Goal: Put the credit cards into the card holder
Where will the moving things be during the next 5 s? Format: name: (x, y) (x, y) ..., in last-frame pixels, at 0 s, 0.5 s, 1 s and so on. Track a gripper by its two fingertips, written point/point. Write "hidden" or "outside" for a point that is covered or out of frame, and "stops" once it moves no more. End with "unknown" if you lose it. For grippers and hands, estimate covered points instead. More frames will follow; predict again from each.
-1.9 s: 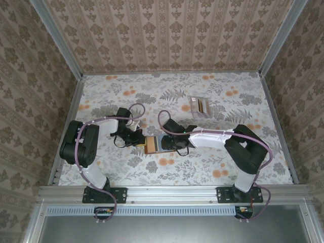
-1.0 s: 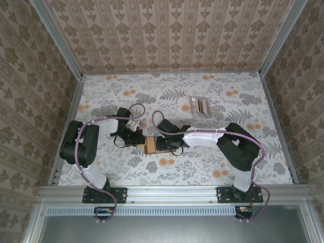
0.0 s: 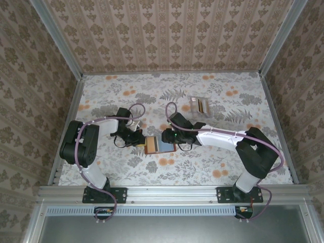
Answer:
robot's right gripper: (164, 138)/(170, 138) (166, 144)/(172, 144) (167, 144)/(172, 145) (167, 143)/(172, 143) (165, 144)/(171, 145) (166, 145)/(172, 145) (166, 145)/(171, 145) (166, 145)/(172, 146) (164, 145)/(170, 145) (163, 144)/(168, 144) (166, 145)/(172, 145)

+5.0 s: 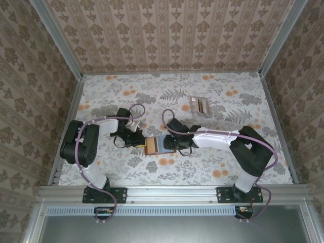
brown card holder: (160, 145) (160, 145) (160, 145) (153, 145) (151, 145) (157, 146) (155, 145) (154, 144) (154, 143) (152, 143) (150, 143)
yellow credit card: (141, 142) (141, 142) (141, 142) (135, 139) (135, 132) (149, 136) (163, 141) (168, 142) (166, 140) (156, 137) (140, 134)
robot's left gripper: (145, 145)/(145, 145) (145, 145)/(145, 145) (145, 146)/(145, 146) (138, 141)/(142, 138) (138, 135)/(142, 132) (153, 138)/(158, 136) (156, 144)/(158, 144) (153, 146)/(154, 146) (153, 146)/(153, 145) (152, 145)/(152, 145) (145, 135)/(146, 134)
robot's right gripper: (166, 145)/(172, 145) (167, 146)/(172, 146) (167, 146)/(171, 146) (160, 145)/(160, 145) (158, 145)/(159, 145) (167, 146)/(167, 146) (164, 145)/(165, 145) (161, 143)/(163, 144) (160, 140)/(161, 141) (160, 142)/(161, 143) (160, 140)/(164, 141)

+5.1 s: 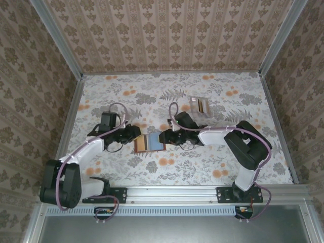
brown card holder: (150, 143) (150, 143) (150, 143) (156, 142) (158, 141) (160, 141) (161, 141) stops
yellow credit card: (135, 135) (127, 146) (131, 146) (137, 145) (138, 145) (139, 144) (140, 144) (141, 144) (142, 144) (142, 144) (140, 141)
robot's left gripper: (140, 134)/(142, 133) (129, 147)/(133, 144) (135, 146)/(136, 145) (142, 145)/(142, 145) (145, 145)/(145, 145) (145, 145)/(145, 145) (146, 144)/(146, 144) (146, 144)/(146, 144) (147, 144)/(147, 144) (146, 144)/(147, 143) (143, 140)/(146, 138)
robot's right gripper: (159, 140)/(164, 141) (153, 145)/(161, 143) (153, 146)/(161, 144) (156, 141)/(166, 138) (165, 141)/(175, 139) (162, 144)/(172, 141) (163, 143)/(169, 142) (159, 143)/(166, 142) (156, 140)/(163, 140) (149, 136)/(155, 136) (153, 128)/(160, 128)

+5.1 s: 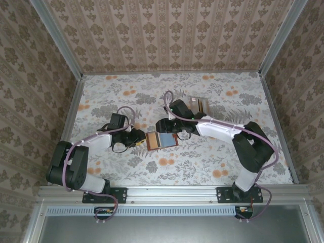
robot's right gripper: (157, 128)/(164, 128) (167, 140)/(175, 140) (167, 143)/(174, 143) (169, 140)/(177, 140) (166, 142)/(173, 142) (167, 139)/(174, 138) (165, 139)/(172, 138) (165, 140)/(172, 139) stops

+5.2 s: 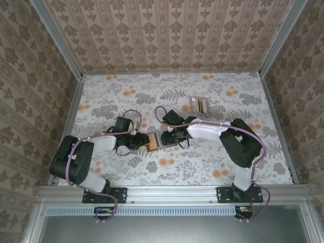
brown card holder: (161, 140) (162, 139) (162, 139) (163, 139) (164, 139) (156, 141) (144, 139) stops
yellow credit card: (144, 143) (144, 142) (144, 142) (145, 142) (146, 141) (147, 139) (139, 132) hidden (136, 136) stops
robot's left gripper: (146, 144)/(150, 142) (146, 144)/(150, 142) (147, 142)/(150, 140) (148, 143)/(151, 141) (149, 142)/(151, 140) (147, 139)/(150, 137) (139, 133)/(143, 130) (130, 135)/(135, 131) (128, 137)/(134, 134) (142, 137)/(152, 137) (143, 138)/(155, 140)
robot's right gripper: (165, 141)/(172, 140) (165, 141)/(172, 139) (165, 139)/(173, 137) (167, 138)/(174, 138) (163, 138)/(168, 138) (153, 141)/(157, 140) (150, 139)/(154, 139) (147, 138)/(152, 138) (140, 132)/(145, 131) (179, 119)/(186, 119) (187, 121)/(194, 121)

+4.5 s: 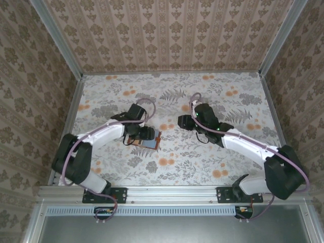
yellow credit card: (136, 137) (136, 137) (136, 137) (136, 137) (136, 137) (136, 137) (136, 137) (134, 137) (132, 139) (137, 141) (144, 141)
robot's left gripper: (142, 136)/(152, 137) (143, 138)/(155, 139) (143, 139)/(153, 141) (140, 137)/(146, 139) (141, 134)/(151, 137) (144, 137)/(154, 140) (145, 139)/(154, 142) (147, 138)/(151, 139) (145, 138)/(146, 138) (148, 139)/(148, 139) (155, 135)/(155, 135)
robot's right gripper: (179, 119)/(186, 119) (187, 121)/(194, 121) (188, 120)/(195, 120) (189, 119)/(196, 119) (185, 123)/(192, 124) (184, 121)/(190, 122) (183, 121)/(190, 122) (184, 122)/(190, 123) (183, 123)/(189, 124) (173, 126)/(178, 128) (164, 145)/(170, 144)

